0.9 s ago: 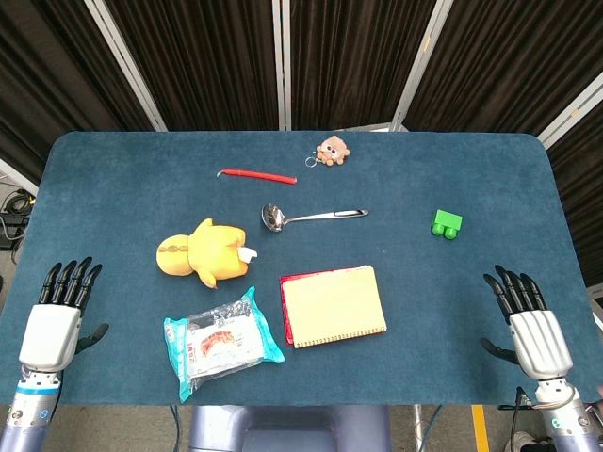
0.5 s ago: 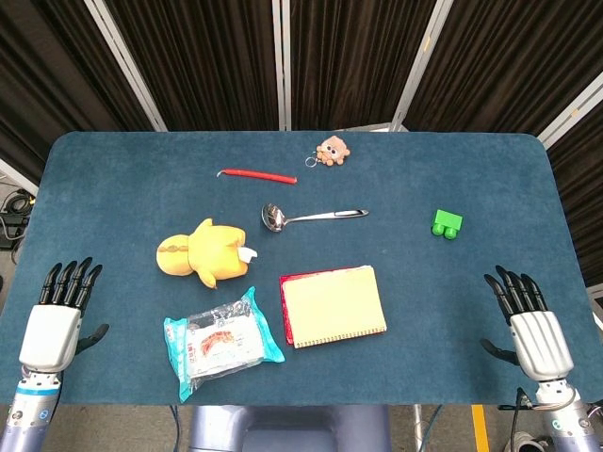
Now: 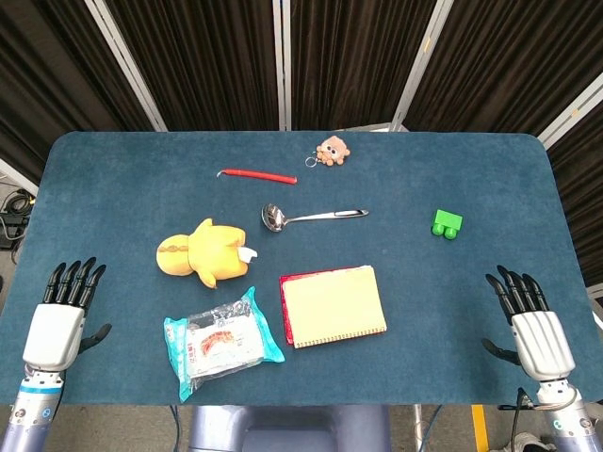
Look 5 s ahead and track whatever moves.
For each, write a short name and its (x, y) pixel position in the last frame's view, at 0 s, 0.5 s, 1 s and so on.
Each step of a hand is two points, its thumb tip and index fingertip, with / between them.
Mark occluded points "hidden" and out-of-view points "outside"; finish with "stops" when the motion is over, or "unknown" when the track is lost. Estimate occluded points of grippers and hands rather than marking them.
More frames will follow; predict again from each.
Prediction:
left robot hand: (109, 326)/(105, 266) (122, 295)/(129, 252) (164, 276)/(179, 235) (191, 267)/(207, 227) (197, 266)/(211, 225) (212, 268)/(227, 227) (222, 268)/(238, 227) (211, 269)/(225, 227) (191, 264)/(202, 223) (184, 263)/(193, 223) (198, 263)/(209, 223)

